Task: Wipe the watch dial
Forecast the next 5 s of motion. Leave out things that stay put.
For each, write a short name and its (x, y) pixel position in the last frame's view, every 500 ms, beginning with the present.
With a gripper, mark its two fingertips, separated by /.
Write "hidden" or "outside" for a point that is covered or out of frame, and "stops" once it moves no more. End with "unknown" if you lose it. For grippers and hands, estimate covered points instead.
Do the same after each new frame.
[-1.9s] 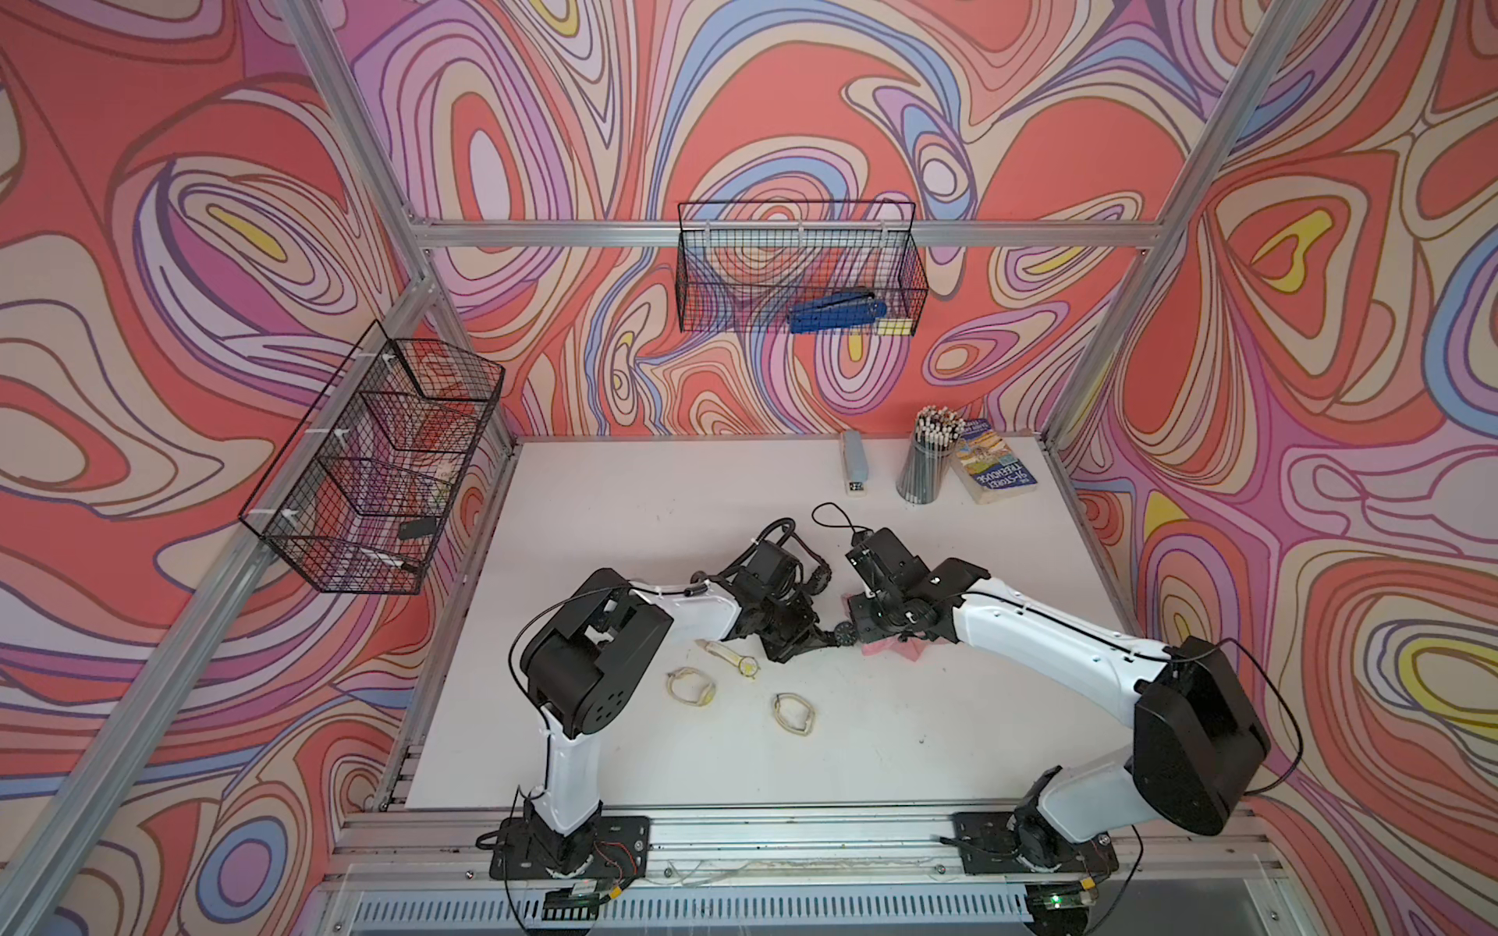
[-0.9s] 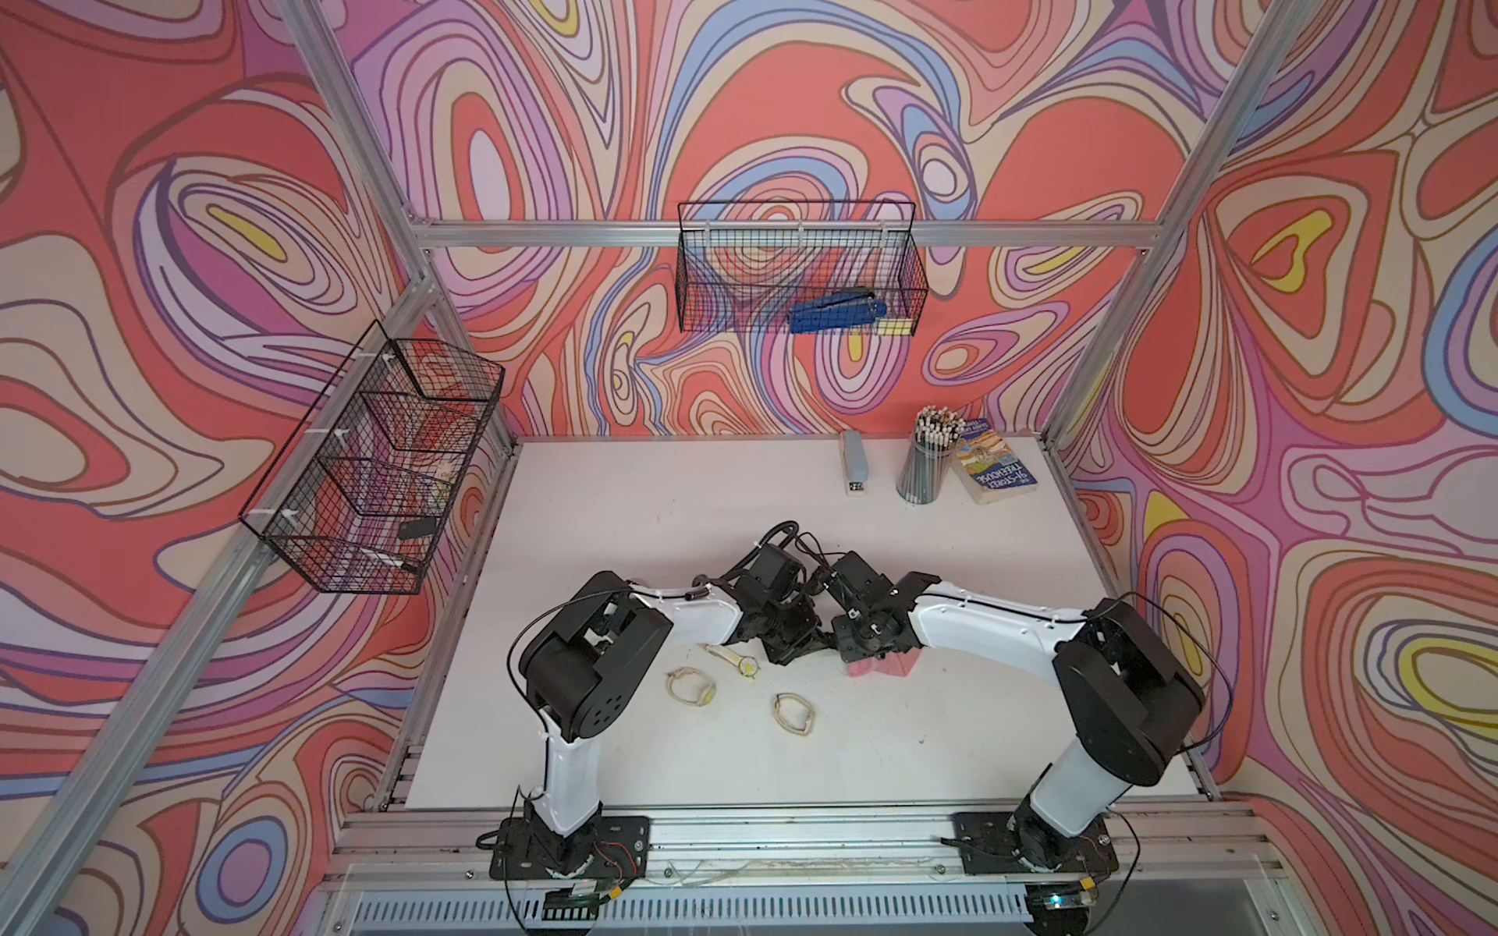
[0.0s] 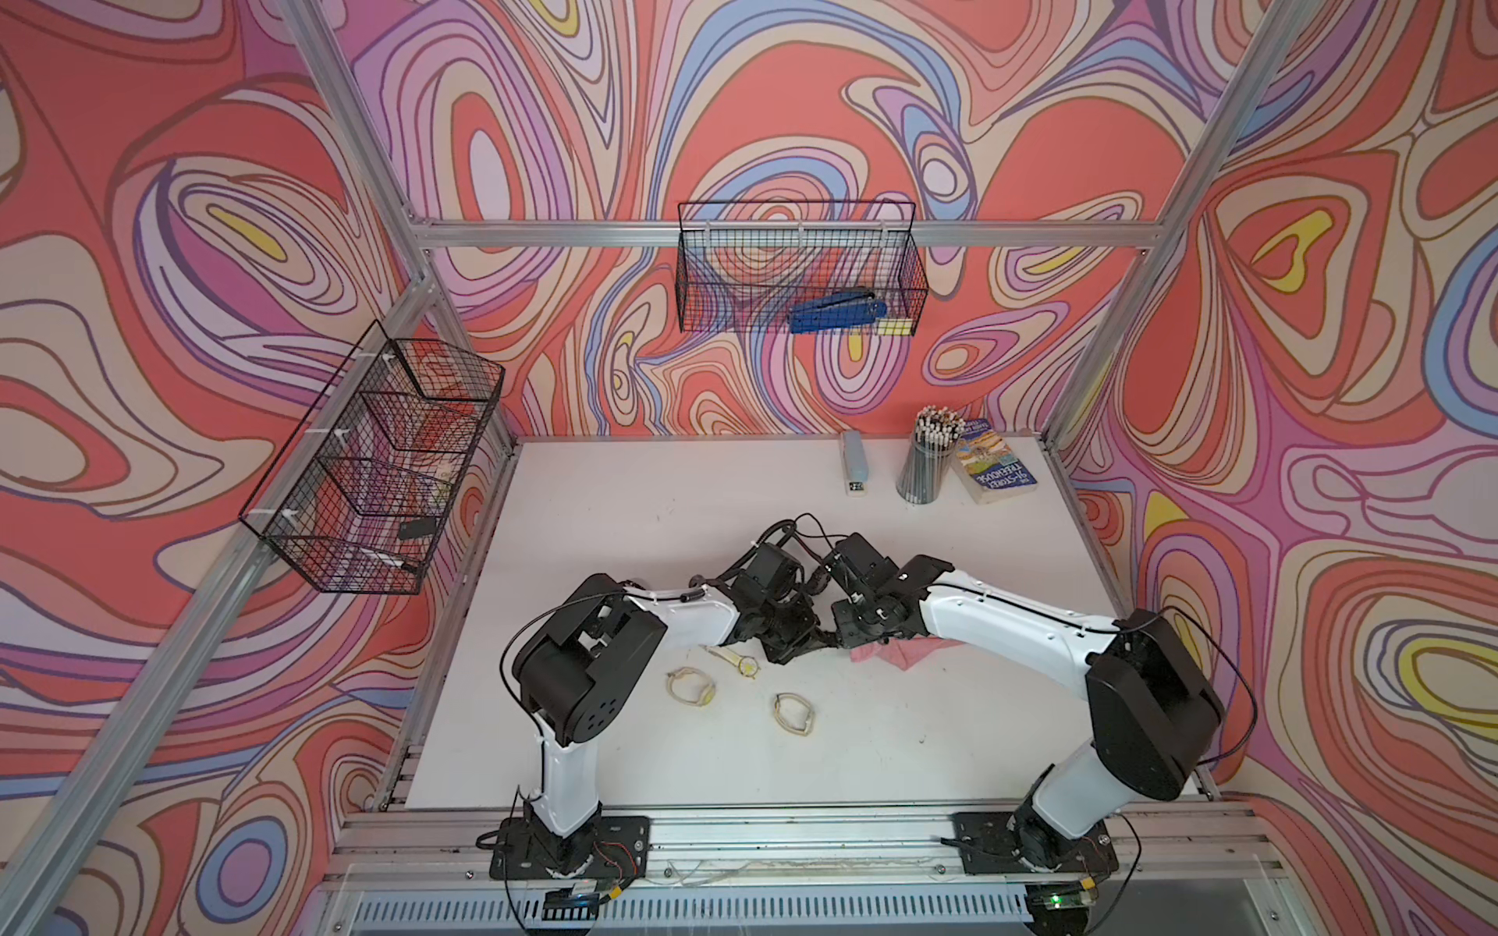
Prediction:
pink cloth: (901, 648) (895, 655) (904, 649) (888, 660) (929, 653) (961, 628) (954, 636) stops
black watch: (831, 639) (831, 641) (831, 639) (829, 641) (837, 633) (858, 593) (850, 604) stops
left gripper: (822, 643)/(826, 636) (819, 646)/(824, 639) (819, 646)/(824, 639) (817, 646)/(822, 639) (823, 640)/(828, 633) (844, 598)/(849, 591) (828, 610)/(839, 600) (805, 621)/(833, 603) (773, 650)/(805, 636) (758, 689)/(786, 681) (767, 694)/(785, 690)
right gripper: (845, 639)/(852, 646) (850, 645)/(857, 652) (851, 638)/(858, 645) (840, 652)/(847, 659) (877, 639)/(884, 646) (924, 605)/(931, 612) (922, 620)/(929, 627) stops

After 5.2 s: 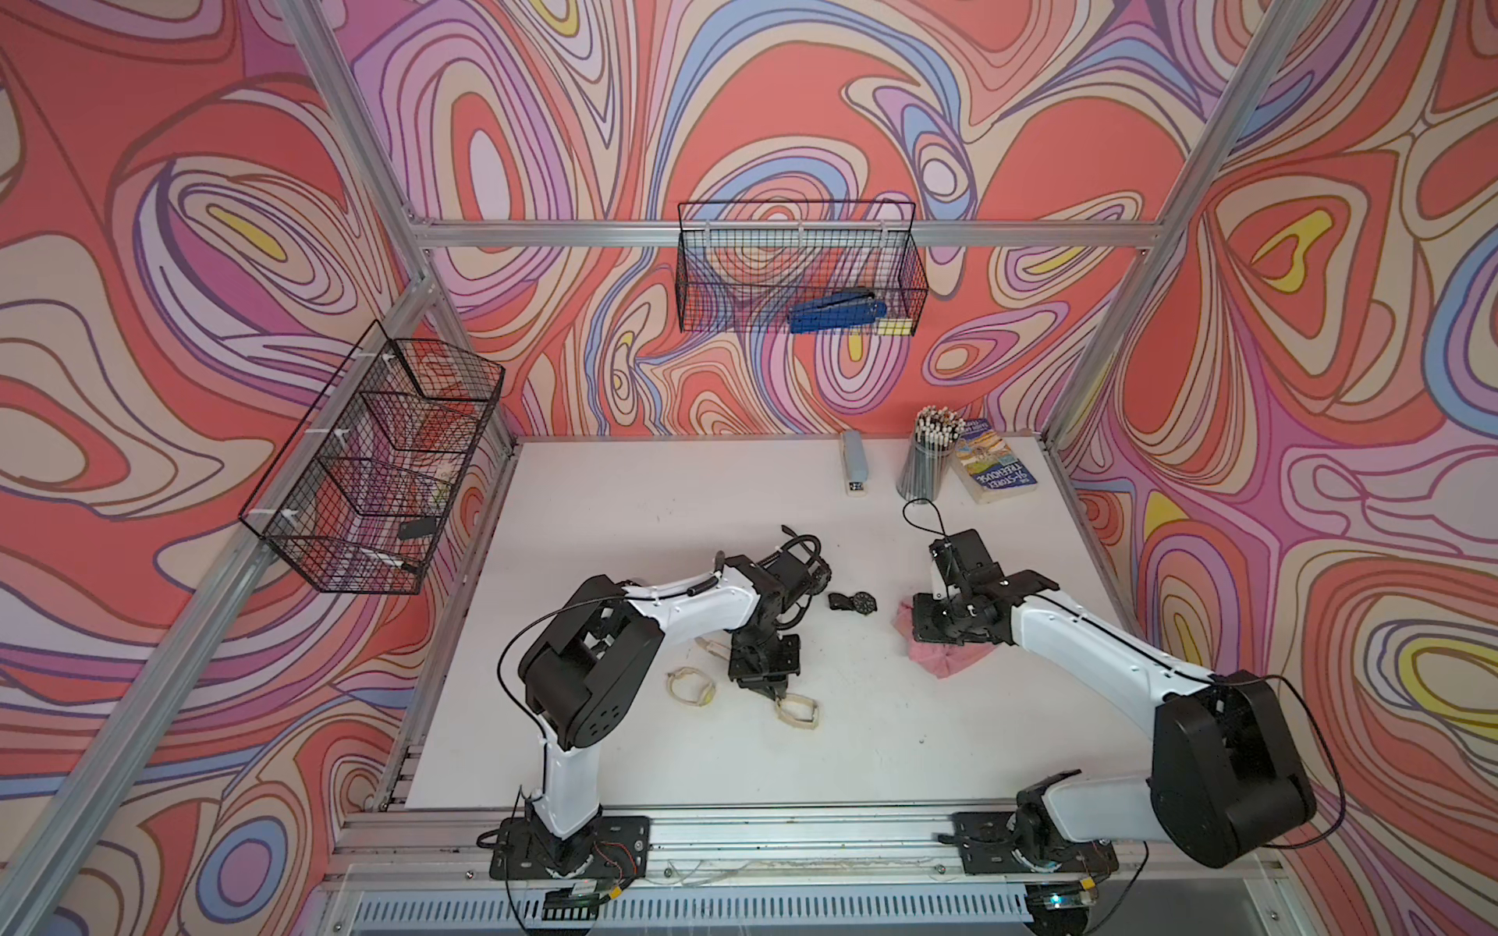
beige looped watch: (798, 711) (796, 713) (793, 716) (793, 717) (793, 718) (786, 700) (775, 672) stops
left gripper: (770, 695)/(784, 693) (773, 693)/(786, 691) (773, 691)/(788, 691) (771, 699)/(786, 700) (772, 697)/(786, 700) (761, 686)/(775, 683) (744, 668)/(763, 667) (749, 669)/(772, 664) (766, 667)/(793, 657) stops

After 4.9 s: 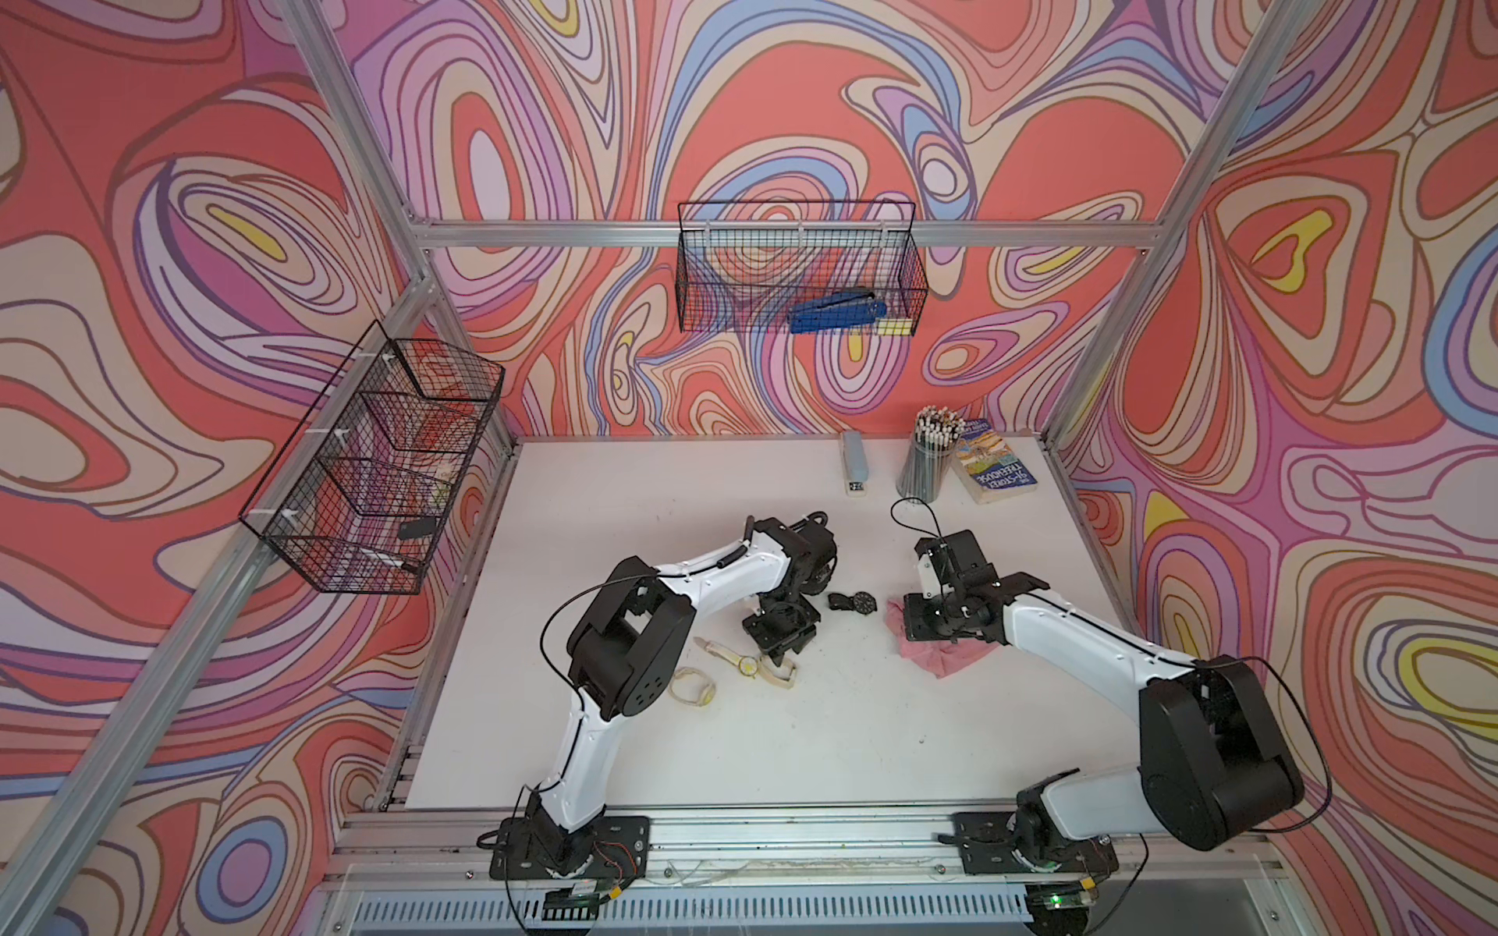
pink cloth: (941, 639) (941, 639) (941, 639) (941, 639) (941, 639) (941, 639) (941, 639) (941, 639) (930, 633) (880, 639) (877, 634)
beige looped watch: (775, 669) (775, 669) (778, 675) (804, 656) (808, 658) (808, 658) (805, 658) (805, 658) (807, 650) (819, 611) (824, 604)
left gripper: (775, 665)/(798, 651) (779, 676)/(796, 668) (781, 682)/(794, 679) (804, 659)/(816, 655) (810, 660)/(824, 655) (808, 660)/(824, 653) (805, 655)/(822, 648) (805, 655)/(819, 648) (805, 654)/(816, 645) (819, 611)/(826, 601) (824, 602)/(831, 592)
right gripper: (908, 625)/(915, 632) (908, 625)/(915, 632) (908, 625)/(915, 632) (908, 623)/(915, 630) (908, 622)/(915, 629) (906, 622)/(913, 629) (903, 622)/(910, 629) (903, 620)/(910, 627) (894, 611)/(898, 619) (854, 615)/(857, 625) (865, 612)/(867, 621)

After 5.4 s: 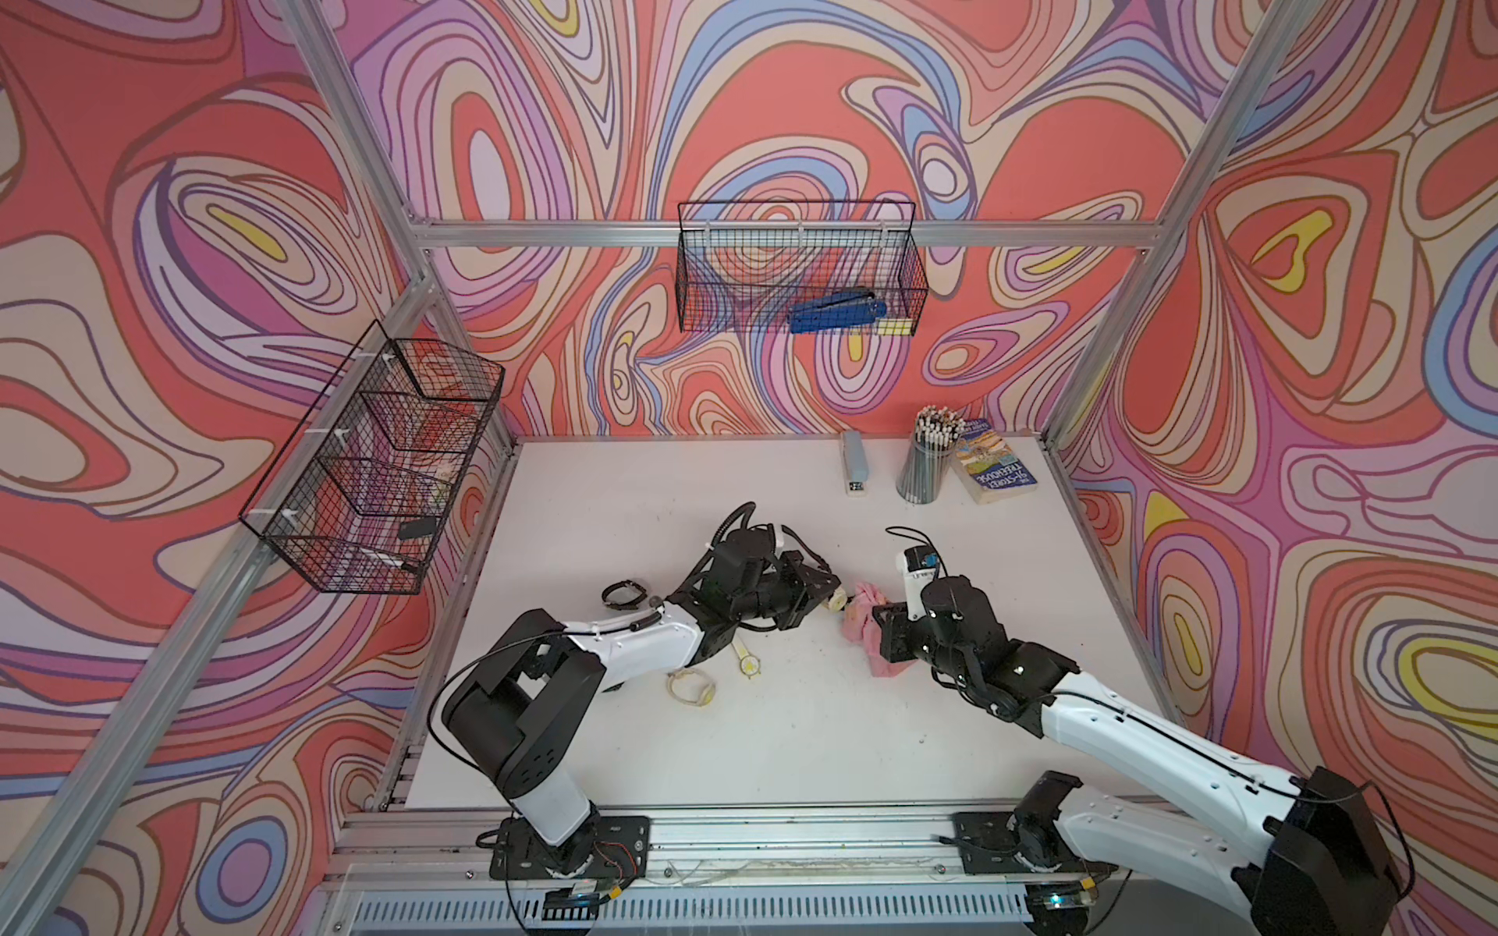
beige looped watch: (829, 599) (827, 585) (828, 571) (832, 565) (835, 566) (841, 583) (841, 582) (835, 572) (834, 560) stops
left gripper: (829, 594)/(836, 585) (831, 583)/(836, 573) (833, 570)/(838, 561) stops
right gripper: (873, 608)/(875, 618) (846, 601)/(846, 610) (838, 589)/(838, 598) (838, 582)/(838, 591) (853, 567)/(851, 577) (873, 588)/(871, 598) (855, 598)/(855, 607) (837, 595)/(837, 605) (844, 584)/(844, 594) stops

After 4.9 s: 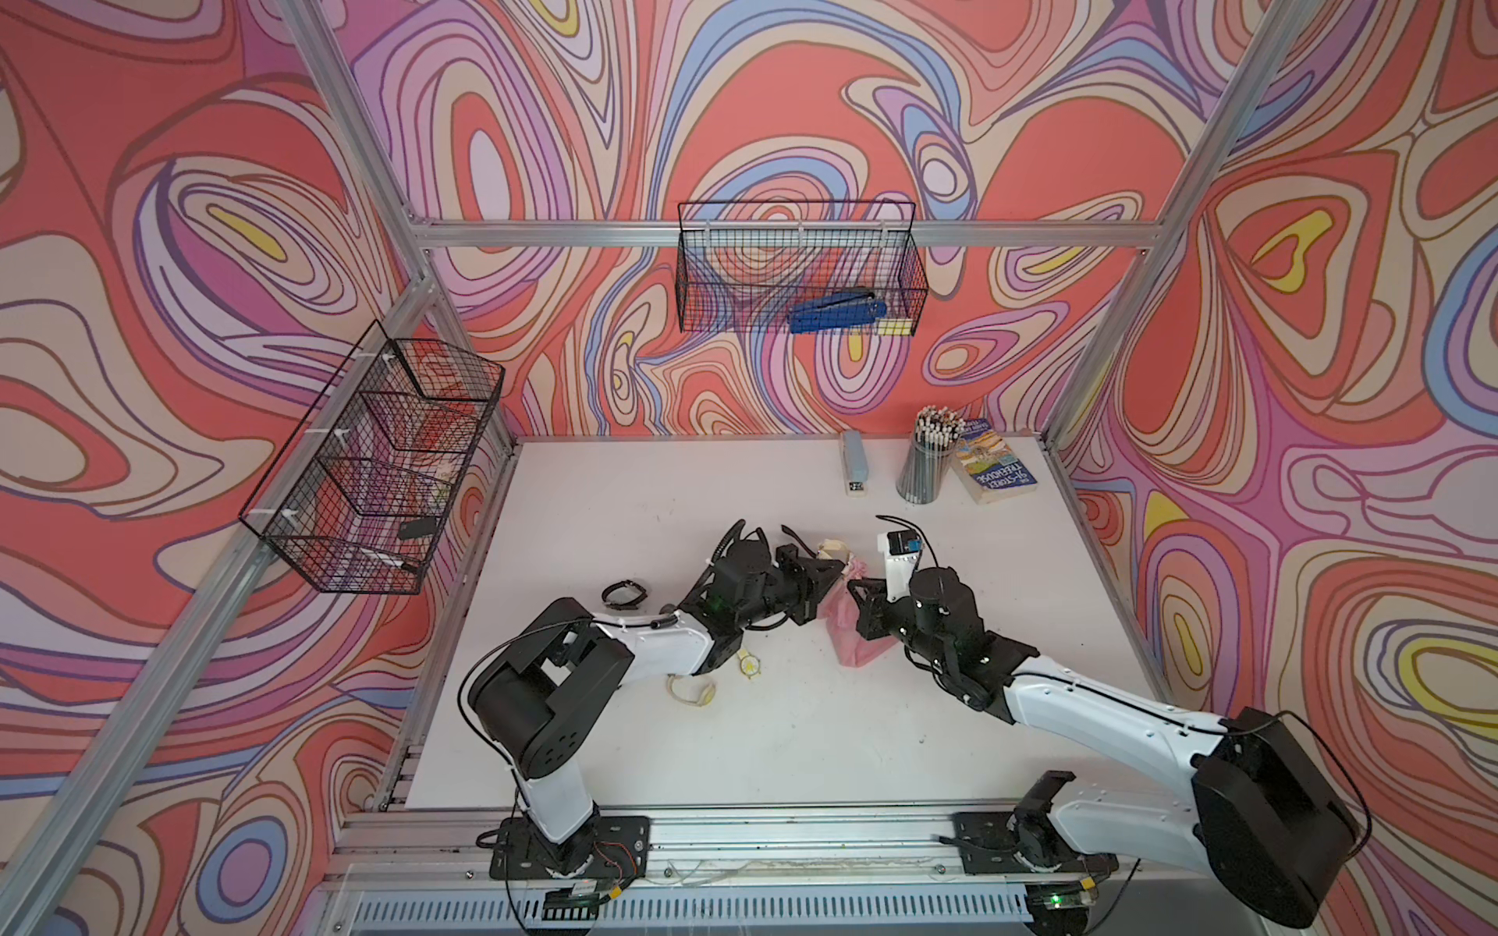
pink cloth: (857, 615) (861, 613) (871, 615) (887, 622) (900, 625) (903, 634) stops
beige looped watch: (833, 555) (840, 578) (847, 597) (847, 613) (845, 677) stops
left gripper: (838, 569)/(843, 559) (843, 583)/(847, 573) (845, 594)/(850, 585) (845, 606)/(852, 597) (847, 670)/(856, 660) (843, 670)/(852, 660) (823, 656)/(842, 641) (826, 678)/(847, 667) (842, 698)/(861, 690) (859, 696)/(875, 689) (852, 687)/(866, 680)
right gripper: (850, 580)/(850, 590) (866, 573)/(864, 583) (885, 580)/(885, 590) (910, 599)/(908, 608) (924, 597)/(921, 606) (918, 608)/(916, 617) stops

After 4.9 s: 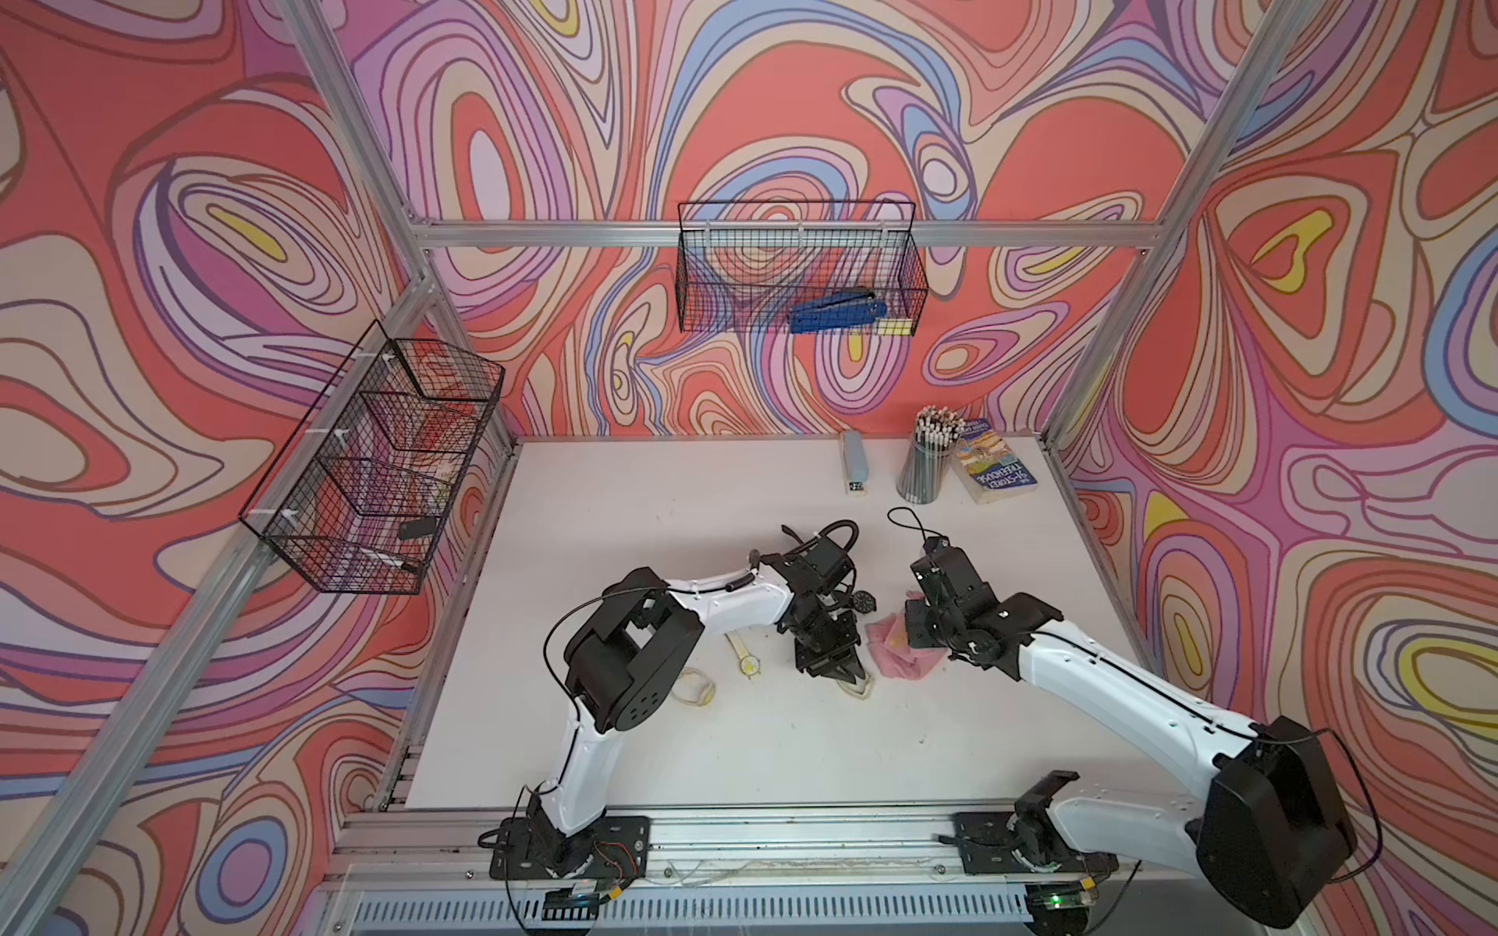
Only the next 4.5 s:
beige looped watch: (854, 681) (854, 679) (849, 669) (844, 653) stops
left gripper: (852, 683)/(866, 676) (852, 700)/(864, 693) (839, 690)/(849, 683) (820, 674)/(840, 667) (810, 653)/(836, 658) (825, 659)/(846, 655) (839, 664)/(857, 652) (832, 652)/(859, 657) (827, 647)/(864, 657) (829, 625)/(870, 632)
right gripper: (908, 611)/(908, 620) (908, 608)/(908, 618) (910, 607)/(910, 616) (912, 605)/(912, 614) (908, 598)/(908, 608) (913, 593)/(913, 603) (923, 589)/(923, 598) (932, 585)/(932, 594) stops

